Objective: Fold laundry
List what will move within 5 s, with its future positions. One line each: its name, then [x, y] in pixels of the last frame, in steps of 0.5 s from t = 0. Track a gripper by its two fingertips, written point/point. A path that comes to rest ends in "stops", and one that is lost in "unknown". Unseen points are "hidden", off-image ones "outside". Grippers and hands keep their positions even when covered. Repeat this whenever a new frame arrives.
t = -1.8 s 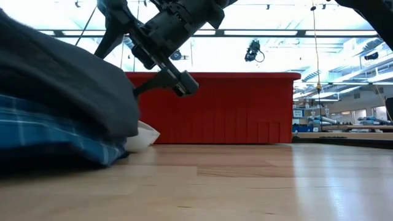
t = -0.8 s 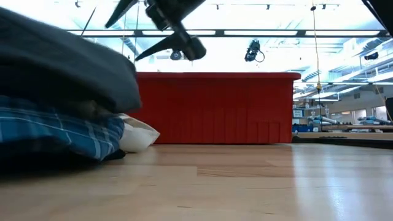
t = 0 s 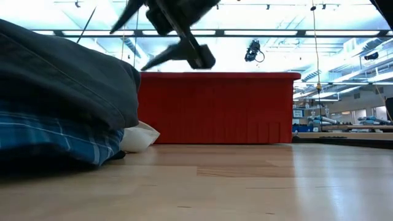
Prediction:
dark gray shorts: [63, 76] [63, 75] [62, 63] [73, 63] [87, 64] [89, 64] [78, 58] [80, 57] [83, 61] [80, 60] [72, 57]
light gray garment: hidden hidden [58, 99] [84, 100] [113, 101] [117, 101] [106, 91] [104, 87] [107, 92] [106, 90] [101, 85]
blue plaid garment: [58, 133] [58, 133] [60, 126] [87, 125] [119, 124] [123, 124] [120, 114] [121, 111] [123, 120] stops
black garment: [55, 160] [55, 159] [55, 157] [71, 154] [90, 151] [92, 150] stops
white cloth: [135, 136] [135, 136] [134, 134] hidden hidden hidden [173, 139] [171, 135] hidden hidden hidden
robot's left gripper: outside outside [1, 77]/outside [28, 99]/[13, 90] [63, 110]/[55, 103] [62, 110]/[54, 103] [56, 115]/[47, 109] [55, 117]/[47, 110] [53, 117]/[46, 110] [52, 118]/[45, 111] [49, 119]/[42, 113]
robot's right gripper: [114, 31]/[143, 68] [118, 38]/[148, 76] [112, 64]/[137, 104] [155, 45]/[178, 86] [235, 49]/[247, 82] [197, 69]/[213, 112] [138, 51]/[152, 100] [155, 41]/[181, 86] [185, 9]/[208, 62] [126, 45]/[147, 94] [72, 25]/[91, 75]

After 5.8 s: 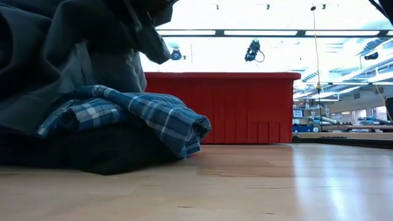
dark gray shorts: [61, 52] [61, 46] [68, 58] [68, 58] [73, 65] [78, 68] [76, 70] [75, 70] [75, 70] [82, 48] [95, 16]
light gray garment: [95, 77] [95, 83] [98, 85] [98, 83] [98, 90] [98, 93] [98, 93] [98, 93] [98, 93] [90, 89] [86, 86]
blue plaid garment: [123, 118] [123, 118] [123, 118] [120, 118] [117, 118] [117, 119] [117, 119] [117, 119] [117, 119] [115, 117] [114, 117]
robot's left gripper: [46, 120]/[38, 113] [44, 119]/[35, 112] [43, 119]/[33, 112] [43, 118]/[34, 110] [47, 117]/[40, 109] [58, 114]/[52, 105] [59, 113]/[52, 103] [70, 75]/[49, 60] [35, 53]/[5, 34] outside outside
robot's right gripper: outside/[86, 49] outside/[75, 16] [78, 16]/[111, 62] [94, 13]/[116, 55] [105, 53]/[127, 87] [116, 64]/[135, 96] [121, 76]/[125, 83] [116, 73]/[121, 81] [116, 73]/[120, 80] [108, 38]/[112, 46] outside

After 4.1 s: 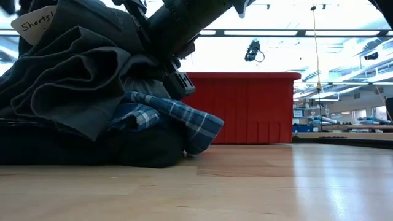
dark gray shorts: [75, 70] [84, 42] [98, 9] hidden [163, 5] [165, 9] [182, 23] [192, 50] [190, 74] hidden hidden
light gray garment: [98, 93] [88, 88] stops
robot's left gripper: [36, 39]/[8, 18] outside outside outside outside outside outside [131, 1]/outside [144, 5]/outside stops
robot's right gripper: [115, 72]/[119, 80] [110, 25]/[114, 34] outside outside outside outside [189, 3]/[188, 8] [202, 41]/[202, 46] [189, 71]/[189, 75] [195, 101]/[196, 105] [200, 107]/[205, 120]

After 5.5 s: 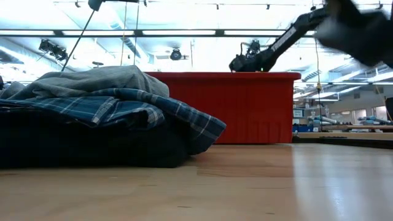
light gray garment: [86, 86] [86, 86] [86, 86] [86, 86] [86, 86] [86, 86] [84, 84] [83, 83] [81, 83] [80, 83] [77, 80]
robot's left gripper: [139, 2]/outside outside [113, 0]/outside [68, 25]/[58, 9] [55, 62]/[36, 48] [69, 93]/[60, 88] [63, 117]/[55, 111] [70, 109]/[62, 101] [75, 104]/[68, 95] [82, 99]/[76, 90] [77, 97]/[71, 86]
robot's right gripper: [207, 100]/[218, 113] [220, 79]/[234, 86] [196, 26]/[206, 48] outside/[190, 23] outside/[173, 23] [113, 18]/[136, 61] [104, 56]/[130, 98] [108, 58]/[128, 95] [115, 75]/[137, 109] [109, 78]/[130, 111] [115, 92]/[120, 98]

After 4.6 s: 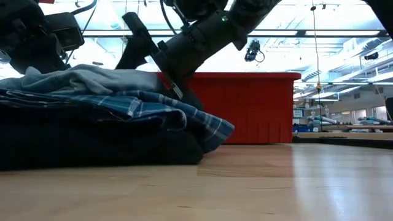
light gray garment: [80, 83] [76, 76] [73, 52] [83, 11] [98, 20] [88, 48] [86, 53] [89, 59] [89, 59] [91, 66] [89, 63]
blue plaid garment: [117, 114] [116, 112] [111, 101] [95, 72] [103, 86] [115, 106] [117, 109] [118, 110] [118, 110] [119, 117] [120, 119]
robot's left gripper: [82, 99]/[77, 89] [77, 91]/[70, 79] [78, 50]/[69, 36] [86, 14]/outside outside [80, 26]/[69, 10] [73, 23]/[61, 5] [76, 18]/outside [80, 10]/outside [83, 14]/outside [83, 14]/outside
robot's right gripper: [112, 84]/[130, 111] [114, 91]/[118, 97] [100, 66]/[103, 73] [118, 25]/[120, 33] [131, 30]/[135, 38] [120, 82]/[127, 91] [133, 26]/[158, 63] [166, 48]/[188, 77] [152, 65]/[166, 92] [132, 12]/[144, 54] outside/[121, 22]

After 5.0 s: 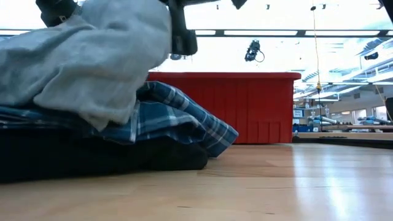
light gray garment: [89, 63] [95, 70] [95, 70] [89, 67] [80, 63] [75, 61] [71, 54] [71, 53] [81, 59] [91, 66] [85, 64]
blue plaid garment: [120, 119] [119, 116] [119, 116] [118, 115] [117, 113] [115, 112] [114, 109] [114, 109] [118, 110] [121, 112] [122, 111]
robot's left gripper: [83, 14]/outside [81, 13]/outside [75, 10]/outside [74, 4]/outside [41, 52]/[16, 31] [51, 99]/[30, 89] [41, 103]/[17, 95] [41, 104]/[15, 98] [72, 100]/[56, 94] [111, 94]/[106, 88] [68, 94]/[54, 84]
robot's right gripper: outside/[121, 22] [143, 33]/[167, 67] [179, 20]/[203, 56] [169, 47]/[197, 81] [104, 14]/[124, 57] [116, 15]/[144, 53] [112, 23]/[139, 65] [112, 36]/[147, 91] [113, 36]/[144, 87] [125, 59]/[144, 88] [130, 67]/[134, 73]

